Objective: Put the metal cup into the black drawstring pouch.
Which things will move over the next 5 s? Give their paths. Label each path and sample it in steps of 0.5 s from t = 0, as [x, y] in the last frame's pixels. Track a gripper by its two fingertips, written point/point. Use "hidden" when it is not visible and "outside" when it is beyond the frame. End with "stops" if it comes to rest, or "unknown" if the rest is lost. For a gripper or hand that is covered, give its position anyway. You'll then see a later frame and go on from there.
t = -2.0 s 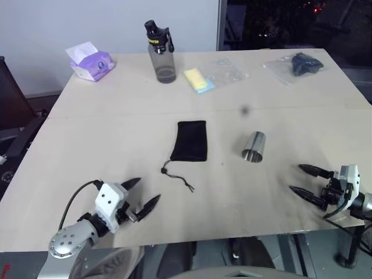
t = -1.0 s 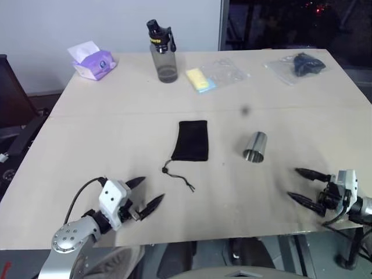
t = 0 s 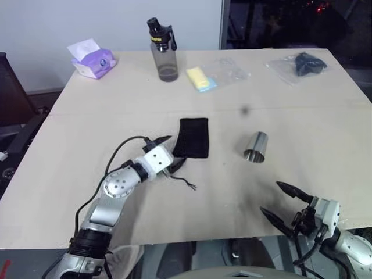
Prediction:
black drawstring pouch: [192, 138] [198, 128] [208, 124] [215, 124] [217, 123] [219, 121] [217, 119] [216, 114] [218, 106] [219, 105] [224, 113]
metal cup: [255, 147] [260, 148] [260, 148] [264, 149] [266, 142] [232, 139] [226, 137] [226, 128] hidden hidden hidden
left gripper: [171, 136]/[187, 157] [188, 137]/[189, 139] [198, 133]/[200, 135] [202, 126]/[205, 128] [205, 122]/[208, 125] [208, 121]/[211, 124] [213, 122]/[216, 125] [220, 123]/[223, 126] [225, 118]/[228, 120] [226, 113]/[229, 115] [225, 110]/[227, 112]
right gripper: [260, 207]/[276, 181] [259, 206]/[276, 181] [253, 177]/[274, 160] [264, 162]/[279, 153] [271, 149]/[279, 142] [243, 146]/[244, 135] [234, 143]/[237, 133] [230, 130]/[236, 123] [229, 120]/[234, 113] [224, 121]/[231, 114] [220, 138]/[230, 128]

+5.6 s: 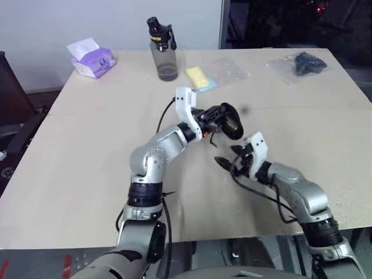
black drawstring pouch: [230, 121] [227, 121] [225, 120] [229, 116] [241, 110] [227, 108] [223, 113] [229, 118] [223, 113] [229, 111] [229, 119]
left gripper: [224, 106]/[226, 109] [222, 107]/[225, 110] [220, 106]/[223, 109] [212, 104]/[218, 106] [199, 109]/[207, 114] [207, 85]/[216, 97] [221, 59]/[233, 75] [227, 64]/[236, 76] [233, 78]/[236, 84] [227, 70]/[236, 80] [195, 87]/[211, 103]
right gripper: [214, 158]/[230, 146] [208, 144]/[219, 137] [210, 129]/[214, 126] [227, 97]/[231, 94] [239, 54]/[243, 51] [228, 46]/[232, 43] [216, 47]/[219, 45] [219, 34]/[222, 31] [231, 9]/[235, 6] outside [224, 53]/[229, 47]

